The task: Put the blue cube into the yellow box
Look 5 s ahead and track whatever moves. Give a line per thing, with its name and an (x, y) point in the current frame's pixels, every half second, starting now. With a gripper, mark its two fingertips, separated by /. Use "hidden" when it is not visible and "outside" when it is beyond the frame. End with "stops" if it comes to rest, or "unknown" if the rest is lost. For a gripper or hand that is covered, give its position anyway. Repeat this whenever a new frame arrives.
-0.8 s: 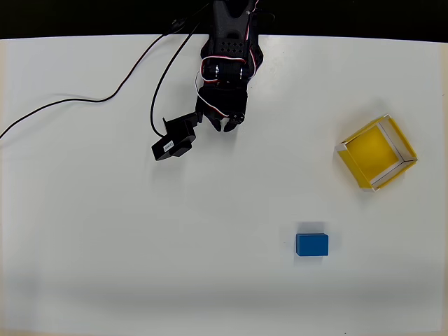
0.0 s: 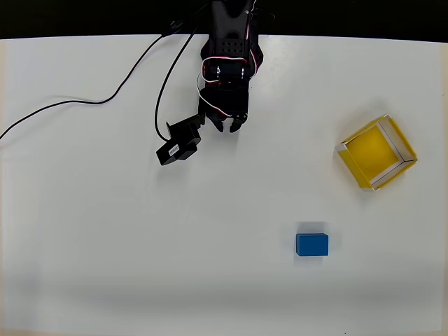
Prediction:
blue cube: (312, 245) (312, 245) (312, 245) (312, 245) (312, 245) (312, 245) (310, 246) (314, 244) (347, 203) (381, 162) hidden
gripper: (223, 130)/(226, 130) (209, 157)/(239, 164) (206, 226)/(244, 242) (241, 269)/(287, 291) (295, 244)/(346, 246) (293, 244)/(341, 241) (292, 245)/(327, 244) (300, 247)/(328, 242) (351, 220)/(378, 207) (387, 174)/(412, 154) (374, 157)/(399, 140)

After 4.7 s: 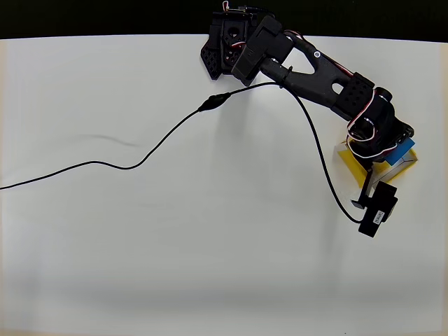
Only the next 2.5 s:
blue cube: (394, 146) hidden hidden hidden hidden (376, 139)
gripper: (385, 159)/(410, 140) (372, 158)/(398, 142) (372, 164)/(398, 147) (286, 209)/(291, 208) (225, 159)/(225, 159) (220, 131)/(220, 131)

